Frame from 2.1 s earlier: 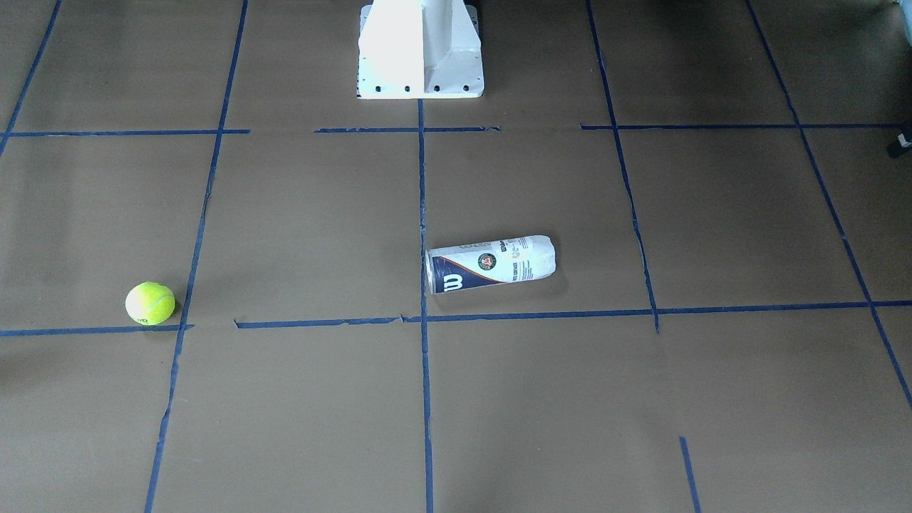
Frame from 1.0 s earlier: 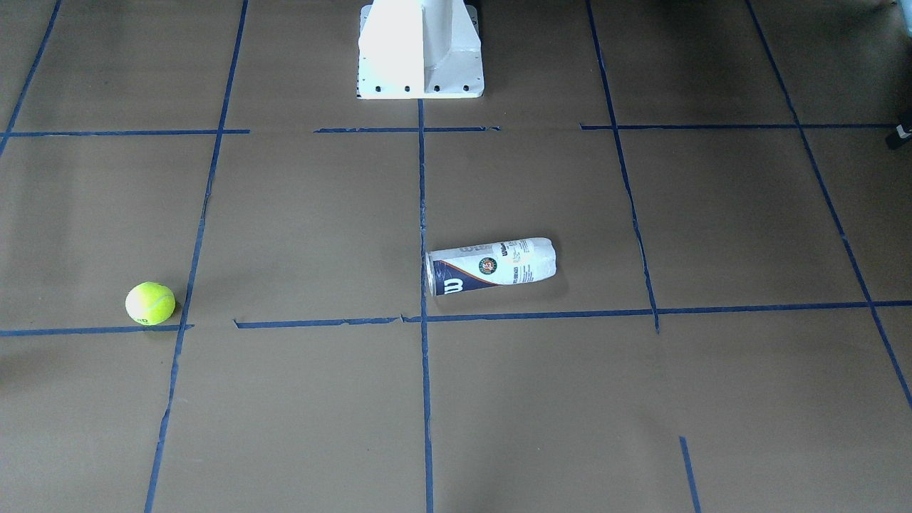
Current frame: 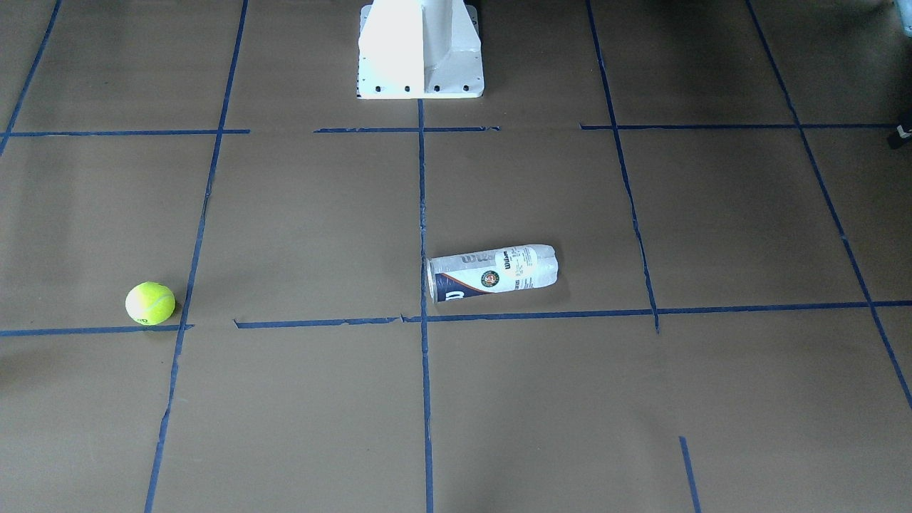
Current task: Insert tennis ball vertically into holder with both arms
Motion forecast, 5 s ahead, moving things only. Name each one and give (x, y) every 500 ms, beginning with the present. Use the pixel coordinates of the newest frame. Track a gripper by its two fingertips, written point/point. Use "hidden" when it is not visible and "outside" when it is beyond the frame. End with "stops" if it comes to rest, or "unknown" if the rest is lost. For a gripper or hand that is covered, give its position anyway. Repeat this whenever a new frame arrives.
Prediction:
robot's left gripper: outside/(891, 144) (860, 185)/(808, 167) (728, 200)/(683, 161) (597, 197)/(563, 150) (515, 227)/(488, 181) (478, 251)/(461, 208) (463, 276)/(450, 233) (459, 285)/(448, 243) (458, 287)/(448, 247) (456, 294)/(447, 253) (457, 302)/(448, 262)

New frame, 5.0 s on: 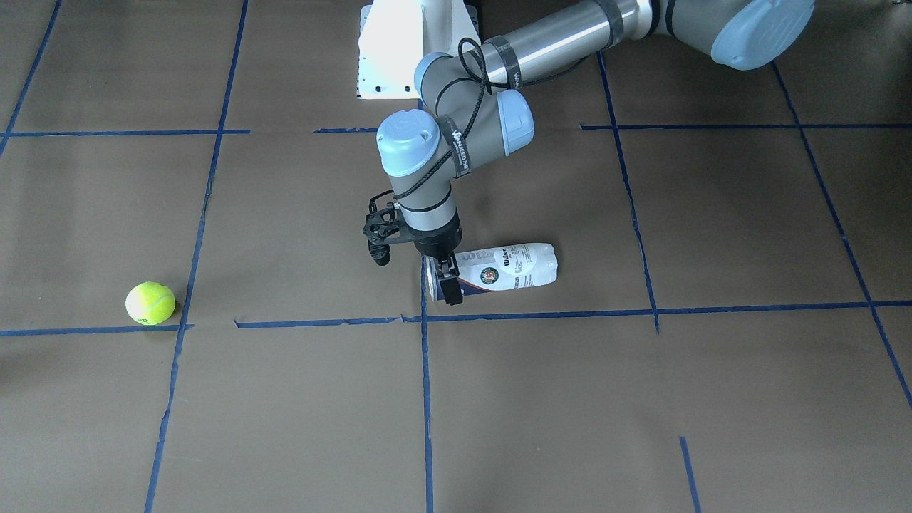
white tennis ball can: (493, 271) (481, 269) (469, 267) (453, 253) (438, 239) (422, 224) (419, 217) (419, 213) (419, 208) stops
robot's left gripper: (457, 303)/(448, 263) (457, 304)/(450, 273) (431, 295)/(423, 265) (417, 284)/(392, 254) (422, 250)/(384, 218) (430, 236)/(392, 206) (444, 236)/(406, 208) (441, 224)/(403, 198) (435, 219)/(399, 194) (429, 214)/(391, 189) (428, 213)/(390, 186)
robot's right gripper: outside outside outside outside outside (15, 214)/outside (87, 247)/(28, 262) (128, 262)/(67, 276) (148, 261)/(88, 276) (166, 275)/(107, 288) (178, 295)/(120, 307)

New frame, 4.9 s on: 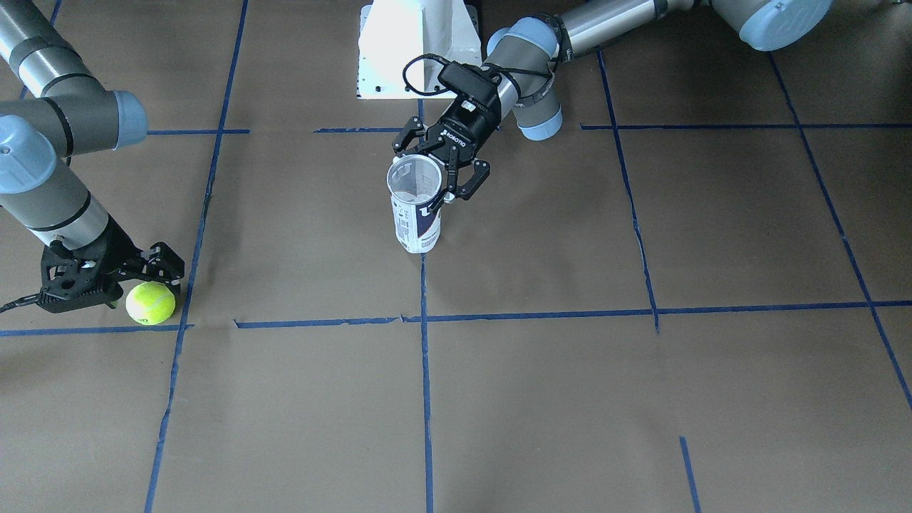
yellow tennis ball: (150, 304) (150, 304) (150, 304) (153, 304) (201, 275) (289, 221) (377, 167) hidden hidden hidden hidden
robot's right gripper: (177, 293)/(118, 305) (183, 299)/(125, 311) (181, 303)/(127, 313) (173, 309)/(128, 317) (207, 289)/(164, 298) (330, 212)/(287, 221) (419, 156)/(378, 166) (432, 159)/(392, 167) (436, 161)/(393, 170) (443, 157)/(385, 169) (377, 197)/(318, 206)

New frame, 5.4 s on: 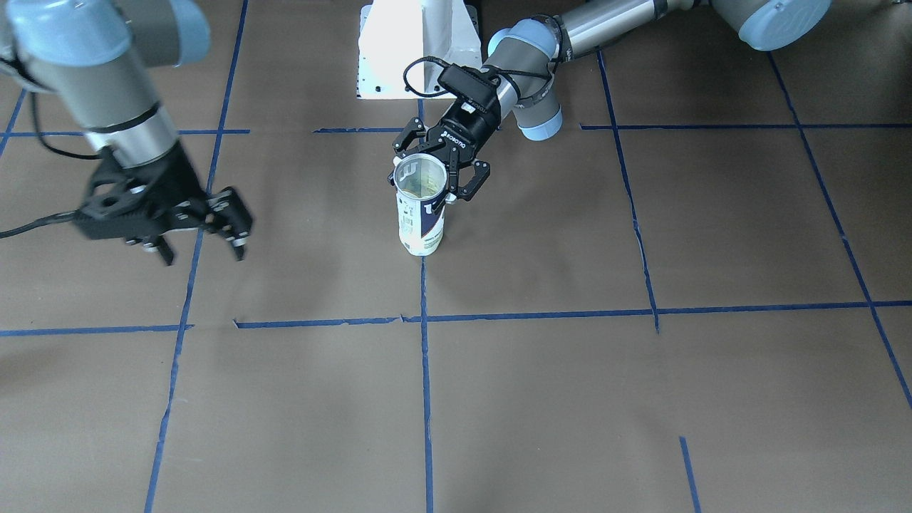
yellow tennis ball: hidden hidden hidden hidden hidden hidden hidden hidden (70, 312) (180, 255) (353, 166)
robot's right gripper: (244, 257)/(179, 263) (80, 346)/(5, 353) outside outside outside outside outside outside (43, 342)/outside (234, 246)/(192, 258) (392, 162)/(352, 173)

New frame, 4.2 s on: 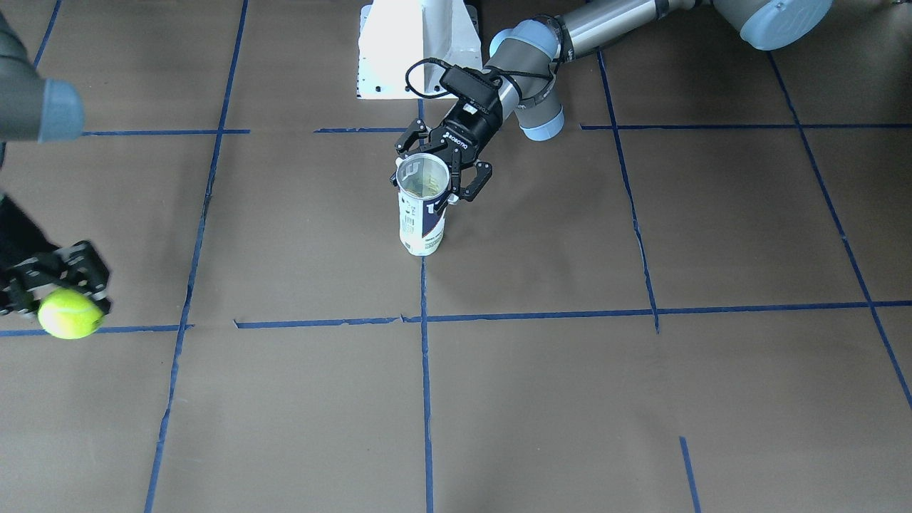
yellow tennis ball: (70, 312) (243, 223) (378, 155) (407, 147) (420, 162) (420, 193) (420, 198) (419, 202) stops
robot's left gripper: (433, 214)/(393, 187) (433, 214)/(393, 187) (432, 214)/(392, 187) (433, 214)/(392, 187) (432, 214)/(392, 186) (433, 214)/(393, 187) (433, 214)/(392, 186) (435, 209)/(389, 178) (429, 176)/(379, 139) (470, 168)/(408, 127) (598, 245)/(529, 211)
robot's right gripper: (104, 313)/(56, 326) (300, 207)/(259, 218) (425, 147)/(385, 159) (449, 144)/(409, 154) (446, 153)/(405, 163) (450, 152)/(396, 164) (448, 154)/(390, 166) (398, 176)/(339, 186) (323, 205)/(262, 216) (243, 231)/(179, 242) (138, 247)/(69, 260)

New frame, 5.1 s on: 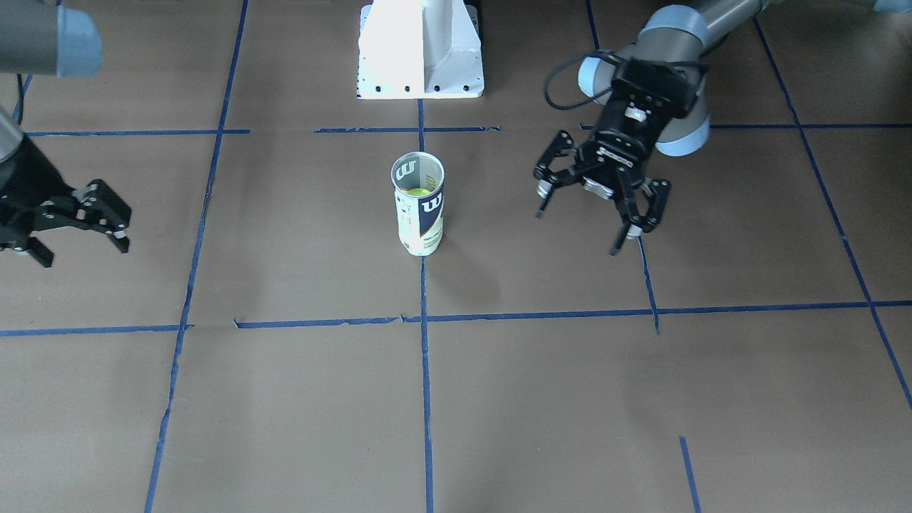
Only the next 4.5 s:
robot's left gripper: (610, 252)/(540, 218) (735, 316)/(665, 289) (896, 308)/(832, 286) outside outside outside outside outside outside outside
robot's right gripper: (128, 249)/(57, 263) (16, 273)/outside outside outside outside outside outside outside outside outside

